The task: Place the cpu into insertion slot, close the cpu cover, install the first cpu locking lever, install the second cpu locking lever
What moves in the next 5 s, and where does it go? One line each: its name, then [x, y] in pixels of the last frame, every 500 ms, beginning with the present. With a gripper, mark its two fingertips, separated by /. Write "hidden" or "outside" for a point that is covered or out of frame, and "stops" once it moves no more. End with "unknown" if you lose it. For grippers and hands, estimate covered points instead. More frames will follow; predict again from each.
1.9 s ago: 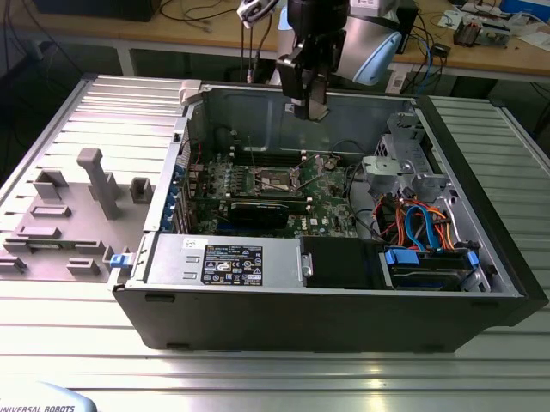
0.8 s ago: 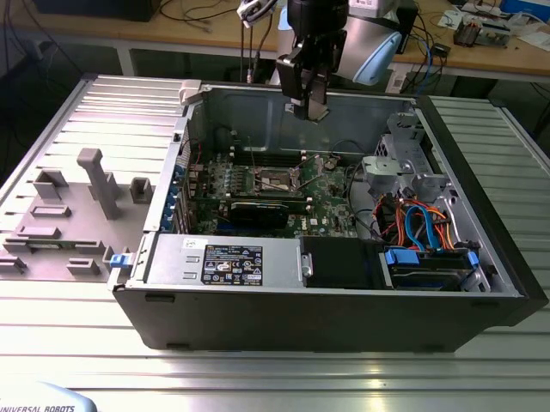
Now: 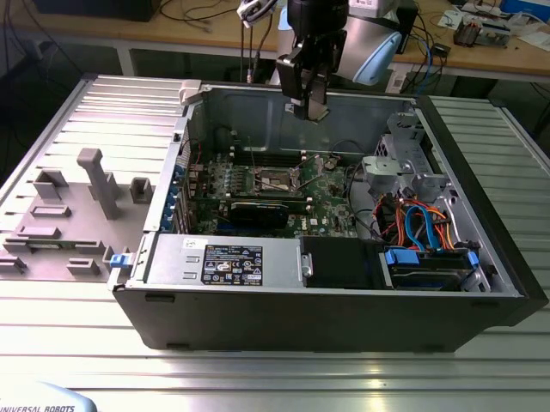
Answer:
gripper: [302, 117]/[317, 105] [302, 117]/[317, 105] [299, 117]/[318, 107] [299, 117]/[318, 107] [297, 117]/[318, 108] [297, 117]/[318, 108] [297, 117]/[318, 108] [296, 117]/[317, 108] [294, 121]/[316, 112] [293, 125]/[315, 117] [294, 126]/[315, 116]

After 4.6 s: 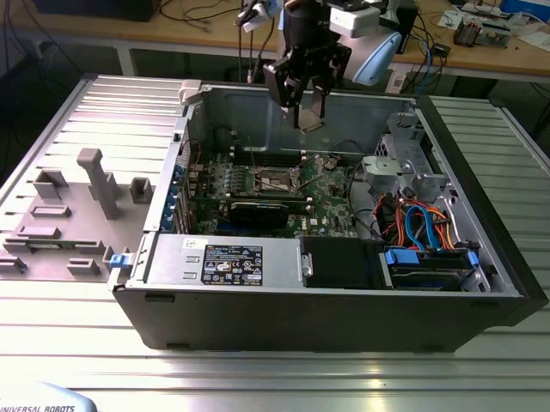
gripper: [293, 125]/[315, 117] [295, 126]/[315, 116] [296, 127]/[314, 116] [298, 129]/[313, 117] [299, 131]/[312, 117] [300, 131]/[311, 117] [298, 131]/[307, 117] [298, 134]/[305, 119] stops

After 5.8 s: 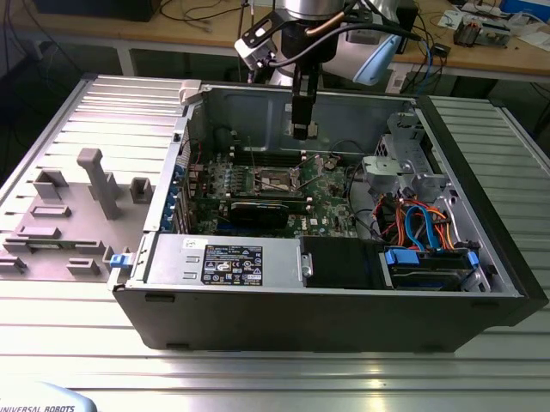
square silver CPU: [302, 130] [301, 132] [299, 134] [295, 136] [292, 138] [292, 138] [292, 138] [292, 138] [292, 138] [291, 141] [288, 146]
gripper: [300, 138]/[302, 122] [300, 138]/[301, 122] [299, 141]/[299, 125] [296, 144]/[294, 128] [292, 147]/[291, 131] [292, 148]/[290, 131] [292, 148]/[290, 131] [292, 148]/[290, 131] [291, 146]/[290, 129] [291, 150]/[290, 133] [289, 155]/[288, 138]

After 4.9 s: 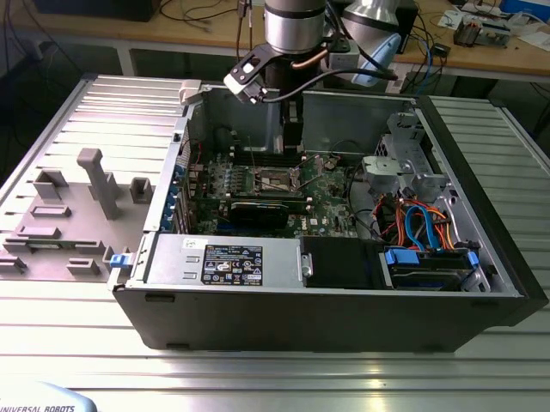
square silver CPU: [289, 145] [286, 149] [283, 154] [282, 159] [282, 165] [281, 170] [280, 174] [278, 176] stops
gripper: [290, 153]/[289, 137] [286, 159]/[284, 142] [284, 164]/[282, 147] [283, 169]/[282, 153] [282, 173]/[281, 157] [282, 178]/[281, 161] [280, 183]/[279, 166] [278, 185]/[277, 168] [276, 186]/[275, 169] [275, 189]/[275, 172] [275, 190]/[275, 174]

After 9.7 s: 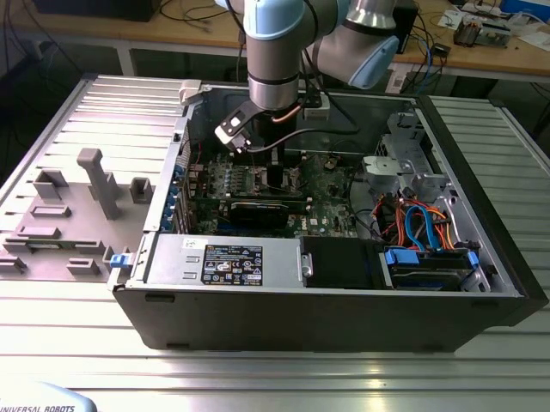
gripper: [274, 190]/[274, 172] [274, 190]/[274, 172] [274, 190]/[274, 172] [275, 187]/[274, 169] [274, 182]/[274, 169] [274, 177]/[274, 173] stops

